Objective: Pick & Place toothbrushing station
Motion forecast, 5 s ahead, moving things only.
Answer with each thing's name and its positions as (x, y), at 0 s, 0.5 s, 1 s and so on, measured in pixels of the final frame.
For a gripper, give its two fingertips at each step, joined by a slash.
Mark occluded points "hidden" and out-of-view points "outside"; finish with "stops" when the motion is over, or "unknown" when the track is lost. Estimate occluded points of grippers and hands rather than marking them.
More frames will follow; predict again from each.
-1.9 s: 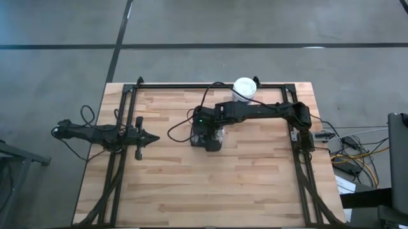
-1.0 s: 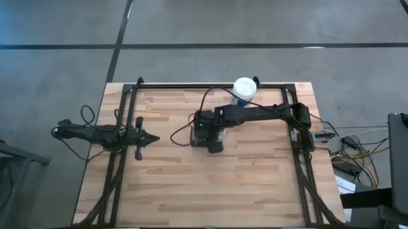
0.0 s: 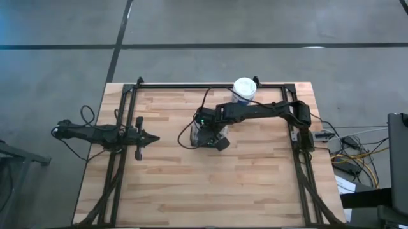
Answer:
robot's left gripper: (159, 139)/(159, 139) (159, 139)/(159, 140) (159, 139)/(159, 140) (156, 136)/(156, 137) (153, 128)/(153, 128) (150, 128)/(150, 128) (148, 122)/(148, 122) (157, 128)/(157, 128) (158, 130)/(158, 130) (156, 133)/(156, 133) (158, 127)/(158, 127)
robot's right gripper: (205, 141)/(203, 138) (204, 141)/(200, 135) (205, 139)/(201, 132) (228, 137)/(226, 132) (245, 133)/(245, 133) (248, 140)/(248, 140) (254, 135)/(254, 135) (257, 129)/(257, 129) (259, 127)/(259, 127) (259, 133)/(259, 133) (259, 131)/(259, 131)

